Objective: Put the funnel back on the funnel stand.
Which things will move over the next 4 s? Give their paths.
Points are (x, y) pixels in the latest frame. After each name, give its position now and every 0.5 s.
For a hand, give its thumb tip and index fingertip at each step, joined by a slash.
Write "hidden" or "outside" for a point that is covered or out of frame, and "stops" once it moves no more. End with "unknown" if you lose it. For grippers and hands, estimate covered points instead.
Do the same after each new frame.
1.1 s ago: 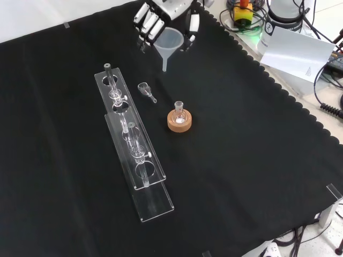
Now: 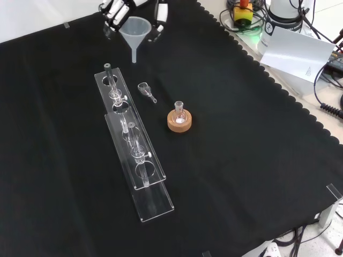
translucent plastic funnel: (135, 34) (111, 40) (102, 50) (104, 55) (106, 64) (107, 72) stops
white five-fingered robot hand: (150, 41)/(110, 37) (128, 47)/(86, 43) (118, 56)/(77, 54) (120, 60)/(79, 59) (122, 66)/(81, 66) (125, 69)/(82, 70) (129, 65)/(81, 65) (137, 44)/(86, 38) (153, 26)/(105, 16)

